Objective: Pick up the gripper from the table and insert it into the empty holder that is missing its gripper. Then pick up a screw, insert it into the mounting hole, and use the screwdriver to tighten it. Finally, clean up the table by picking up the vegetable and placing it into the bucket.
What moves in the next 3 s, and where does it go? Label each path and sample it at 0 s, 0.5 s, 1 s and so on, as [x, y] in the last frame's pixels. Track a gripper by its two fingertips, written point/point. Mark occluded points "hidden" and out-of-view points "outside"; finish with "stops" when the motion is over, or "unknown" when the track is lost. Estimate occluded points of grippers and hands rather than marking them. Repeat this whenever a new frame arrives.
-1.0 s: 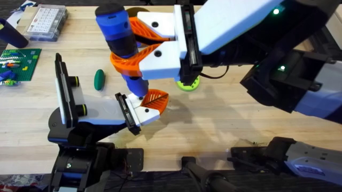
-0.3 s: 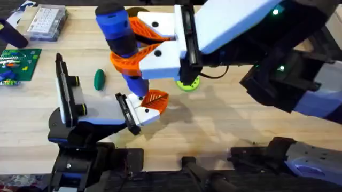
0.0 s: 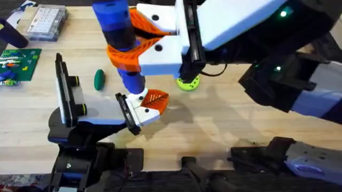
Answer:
blue and black electric screwdriver: [120, 41] [121, 44] [122, 49] [122, 46] [122, 48] stops
right gripper: [107, 47]/[110, 26] [108, 49]/[110, 28] [110, 53]/[112, 33] [110, 51]/[111, 30] [111, 52]/[112, 32] stops

